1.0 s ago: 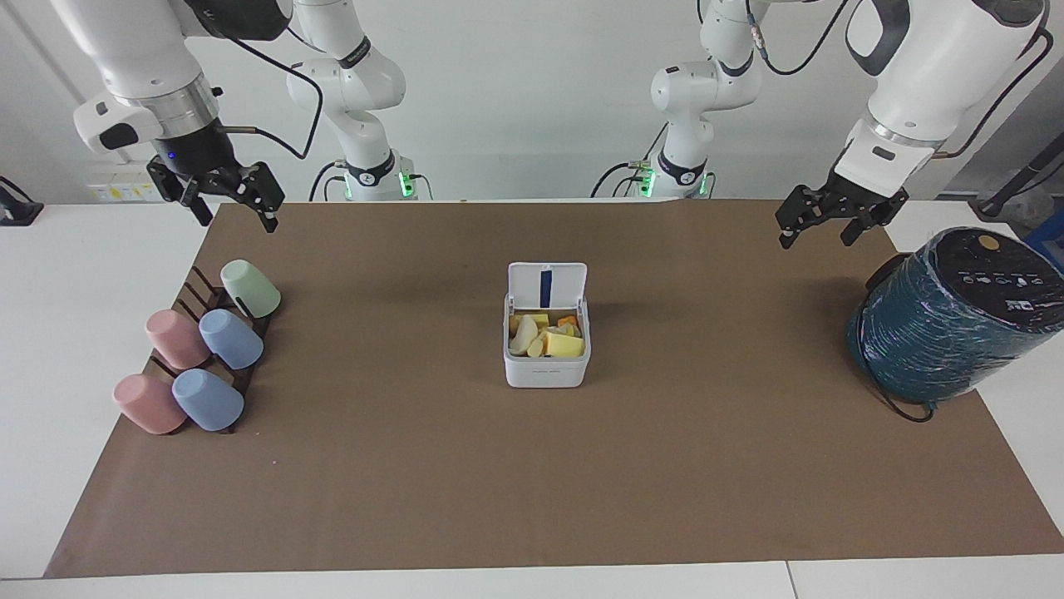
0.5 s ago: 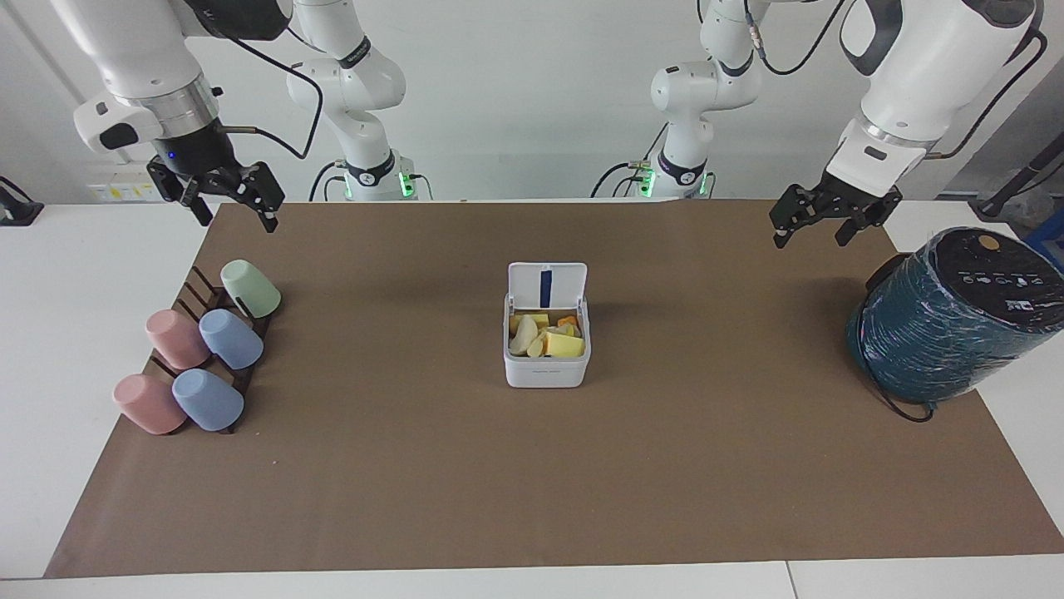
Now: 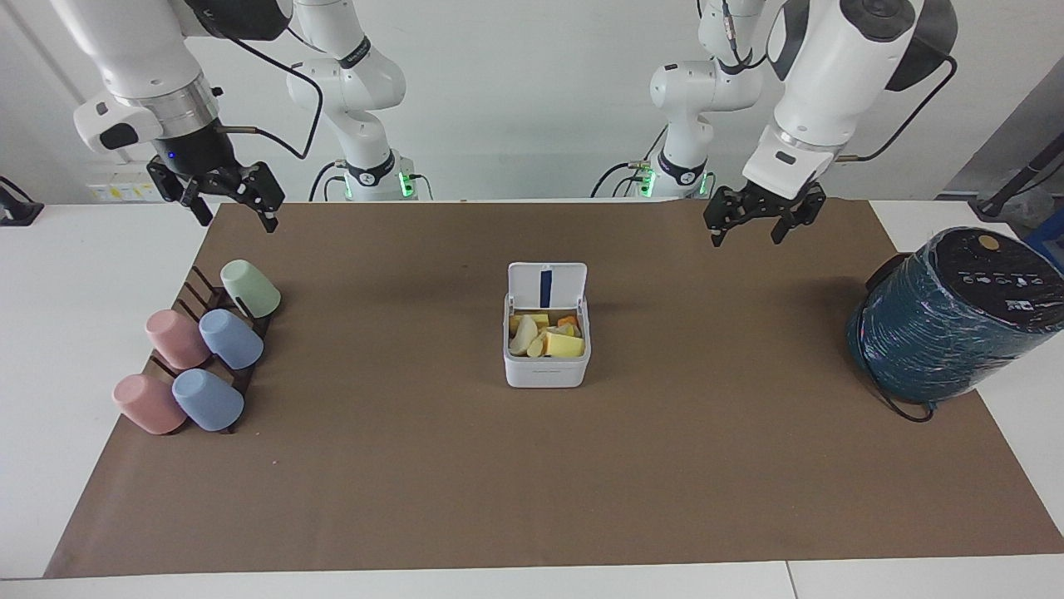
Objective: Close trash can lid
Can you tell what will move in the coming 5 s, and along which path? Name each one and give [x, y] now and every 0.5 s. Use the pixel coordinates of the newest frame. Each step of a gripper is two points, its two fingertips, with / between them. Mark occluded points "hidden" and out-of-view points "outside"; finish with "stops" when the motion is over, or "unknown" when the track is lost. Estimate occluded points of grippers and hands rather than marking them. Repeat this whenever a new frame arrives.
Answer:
white trash can lid: [547, 286] [547, 286] [547, 286] [547, 286] [547, 289] [547, 299] [547, 314] [547, 324] stops
robot's left gripper: [723, 242]/[779, 238] [643, 238]/[693, 232] [580, 220]/[619, 217] [563, 233]/[572, 232] [551, 264]/[552, 264] [551, 297]/[551, 297] [557, 323]/[558, 323] [553, 340]/[554, 340] [553, 341]/[554, 341] [614, 330]/[614, 330] [722, 316]/[723, 315]

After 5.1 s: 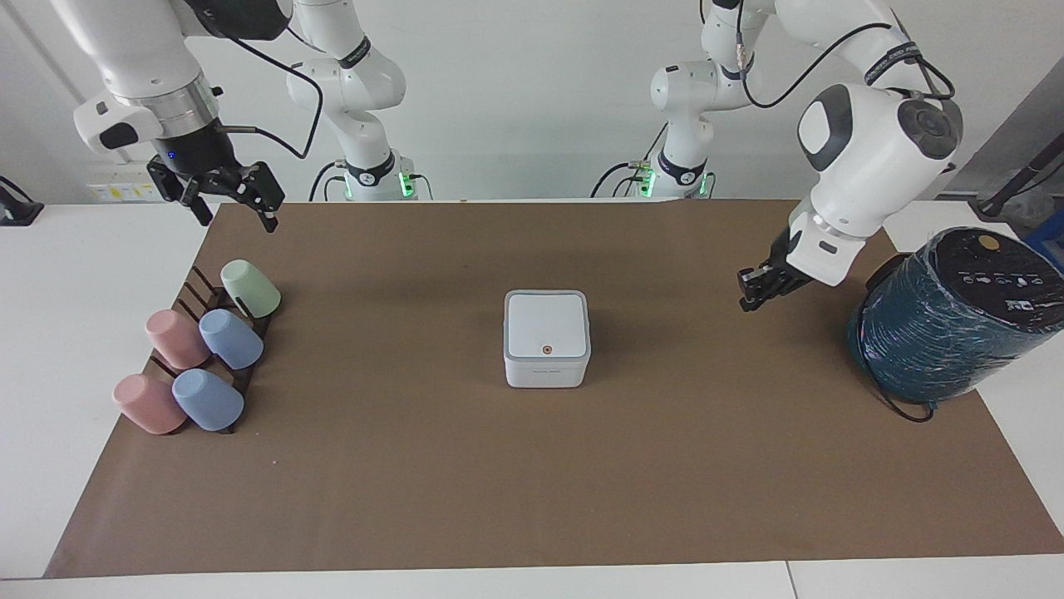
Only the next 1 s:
robot's left gripper: [751, 307]/[755, 306] [783, 253]/[819, 246] [793, 235]/[850, 231]

